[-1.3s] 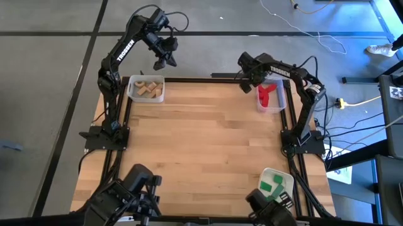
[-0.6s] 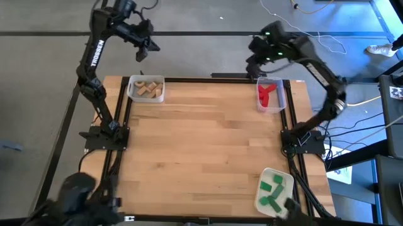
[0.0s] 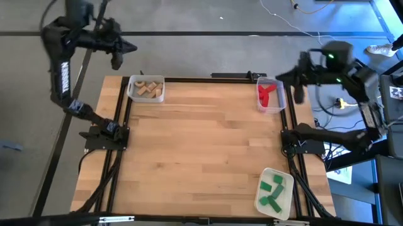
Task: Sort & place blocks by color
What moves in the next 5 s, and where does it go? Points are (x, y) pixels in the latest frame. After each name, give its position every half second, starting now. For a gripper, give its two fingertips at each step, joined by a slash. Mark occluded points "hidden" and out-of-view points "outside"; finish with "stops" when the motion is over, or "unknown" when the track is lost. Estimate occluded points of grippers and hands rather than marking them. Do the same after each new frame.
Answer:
robot's left gripper: (138, 48)/(138, 48) (130, 60)/(130, 60) (157, 61)/(157, 61) (182, 98)/(182, 98) (157, 103)/(157, 103) (144, 96)/(144, 96) (138, 94)/(138, 94) (146, 95)/(146, 95) (153, 98)/(153, 98) (159, 109)/(159, 109) (161, 116)/(161, 116)
robot's right gripper: (274, 77)/(274, 77) (285, 90)/(285, 90) (280, 90)/(280, 90) (280, 95)/(280, 95) (293, 112)/(293, 112) (289, 122)/(289, 122) (272, 113)/(272, 113) (262, 109)/(262, 109) (258, 112)/(258, 112) (257, 115)/(257, 115) (253, 118)/(253, 118)

